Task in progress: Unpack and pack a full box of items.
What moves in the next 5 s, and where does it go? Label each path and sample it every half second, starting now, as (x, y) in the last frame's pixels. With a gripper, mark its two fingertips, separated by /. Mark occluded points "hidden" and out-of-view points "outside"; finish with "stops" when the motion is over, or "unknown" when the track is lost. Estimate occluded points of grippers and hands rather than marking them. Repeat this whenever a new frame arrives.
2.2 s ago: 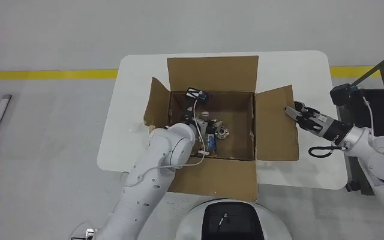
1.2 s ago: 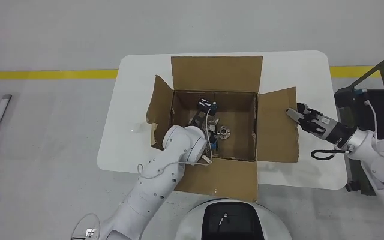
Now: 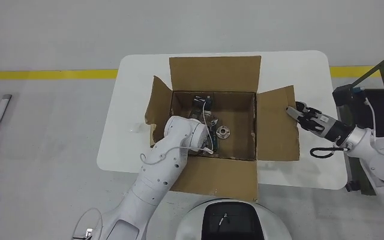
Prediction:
open cardboard box: (215, 125) (225, 121) stops
clear plastic bottle with blue label: (206, 133) (212, 115) (165, 99) (121, 93) (132, 118) (133, 121) (139, 133) (146, 136) stops
green-handled adjustable wrench: (214, 136) (223, 131) stops
round metal flange: (223, 132) (232, 128) stops
robot's left gripper: (196, 127)/(211, 132) (206, 110)/(223, 114) (175, 73)/(196, 78) (105, 88)/(126, 88) (125, 112)/(142, 113) (127, 113)/(144, 114) (132, 128)/(148, 132) (140, 130)/(155, 134) (130, 125)/(161, 133) (124, 121)/(158, 129) (124, 121)/(158, 129)
robot's right gripper: (286, 109)/(287, 108) (297, 98)/(303, 95) (305, 104)/(324, 90) (303, 110)/(319, 93) (306, 106)/(324, 89) (309, 103)/(328, 85) (322, 91)/(330, 83) (327, 87)/(328, 87) (325, 86)/(326, 84) (286, 82)/(286, 81) (251, 97)/(251, 97)

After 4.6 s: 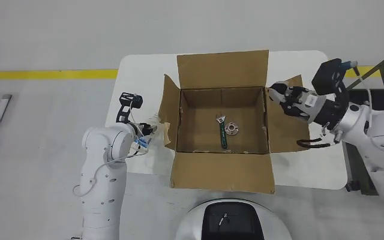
robot's right gripper: (268, 90)/(268, 90) (251, 98)/(251, 97) (241, 110)/(241, 110) (241, 109)/(241, 109) (237, 110)/(237, 110) (231, 113)/(231, 113) (225, 123)/(227, 123) (219, 127)/(230, 125) (215, 127)/(228, 125) (214, 126)/(226, 124) (210, 129)/(222, 127)

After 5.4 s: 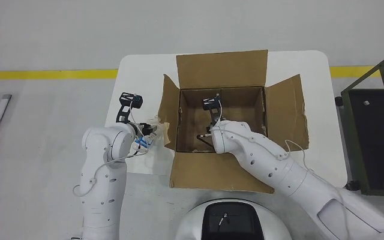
green-handled adjustable wrench: hidden hidden hidden hidden hidden (216, 115) (218, 113) (217, 126) stops
robot's right gripper: (209, 126)/(224, 124) (209, 129)/(226, 126) (209, 131)/(226, 128) (217, 129)/(219, 129) (217, 125)/(218, 125) (216, 111)/(216, 111) (221, 109)/(221, 109) (221, 109)/(221, 109) (224, 104)/(225, 104) (221, 103)/(222, 103) (213, 105)/(214, 105)

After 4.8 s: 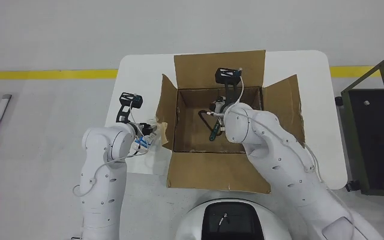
robot's right gripper: (216, 104)/(216, 104) (212, 108)/(213, 108) (216, 105)/(217, 105) (224, 113)/(224, 113) (222, 119)/(223, 119) (212, 125)/(229, 123) (202, 125)/(237, 122) (197, 120)/(231, 122) (199, 122)/(233, 124) (199, 123)/(233, 124) (206, 125)/(222, 127)

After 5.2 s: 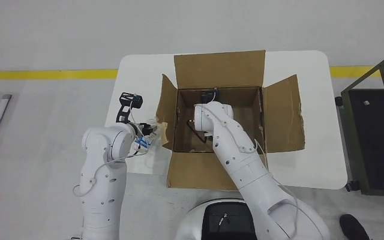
robot's right gripper: (206, 127)/(222, 128) (206, 130)/(222, 130) (207, 130)/(222, 131) (207, 131)/(223, 132) (211, 131)/(218, 132) (209, 127)/(210, 127) (217, 133)/(217, 133) (208, 131)/(223, 128) stops

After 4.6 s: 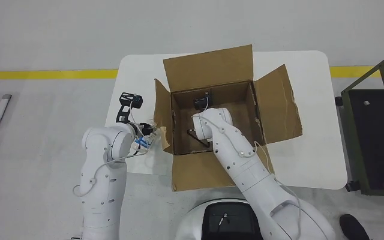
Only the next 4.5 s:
green-handled adjustable wrench: hidden hidden hidden hidden hidden hidden hidden (222, 109) (223, 107) (230, 94)
robot's right gripper: (207, 130)/(221, 128) (208, 131)/(222, 128) (208, 130)/(222, 127) (210, 130)/(224, 128) (210, 131)/(223, 129) (216, 129)/(217, 129) (215, 125)/(216, 125) (220, 111)/(221, 112) (220, 112)/(221, 112) (225, 94)/(226, 94)

